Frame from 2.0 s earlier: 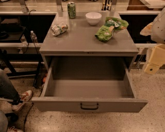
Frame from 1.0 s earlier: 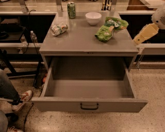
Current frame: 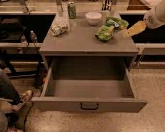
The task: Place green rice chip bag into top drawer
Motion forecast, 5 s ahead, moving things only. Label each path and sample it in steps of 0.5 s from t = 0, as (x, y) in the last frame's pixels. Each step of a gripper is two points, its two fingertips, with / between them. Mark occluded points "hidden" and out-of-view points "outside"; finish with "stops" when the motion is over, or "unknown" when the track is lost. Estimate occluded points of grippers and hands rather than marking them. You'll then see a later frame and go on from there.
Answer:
green rice chip bag: (111, 29) (111, 29) (111, 29) (111, 29) (111, 29) (111, 29) (111, 29) (112, 29) (117, 29) (120, 30) (121, 30)
robot gripper with yellow fingers: (124, 36)/(130, 32) (111, 33)/(126, 31) (105, 28)/(129, 30) (103, 26)/(128, 30) (101, 24)/(127, 30) (99, 22)/(126, 30) (99, 24)/(121, 32) (102, 26)/(119, 34) (109, 27)/(121, 34) (113, 28)/(122, 34) (114, 29)/(123, 35)

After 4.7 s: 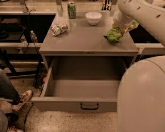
green rice chip bag: (120, 30) (121, 30) (130, 32) (131, 42) (130, 43) (126, 51) (121, 68) (117, 71) (113, 73) (105, 72) (99, 73)
robot gripper with yellow fingers: (113, 28)/(122, 34) (114, 29)/(123, 35) (124, 31)/(134, 38) (125, 42)/(136, 50) (125, 43)/(136, 50) (121, 51)/(133, 55) (115, 68)/(128, 70) (110, 71)/(123, 72) (106, 73)/(119, 74) (99, 72)/(111, 73) (95, 73)/(105, 74)

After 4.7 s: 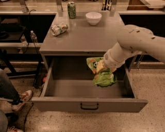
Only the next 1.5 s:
green rice chip bag: (102, 71) (98, 73) (94, 76) (92, 77)
robot gripper with yellow fingers: (97, 72)/(108, 72) (93, 74)/(104, 74) (90, 77)/(100, 77) (88, 78)/(98, 78)

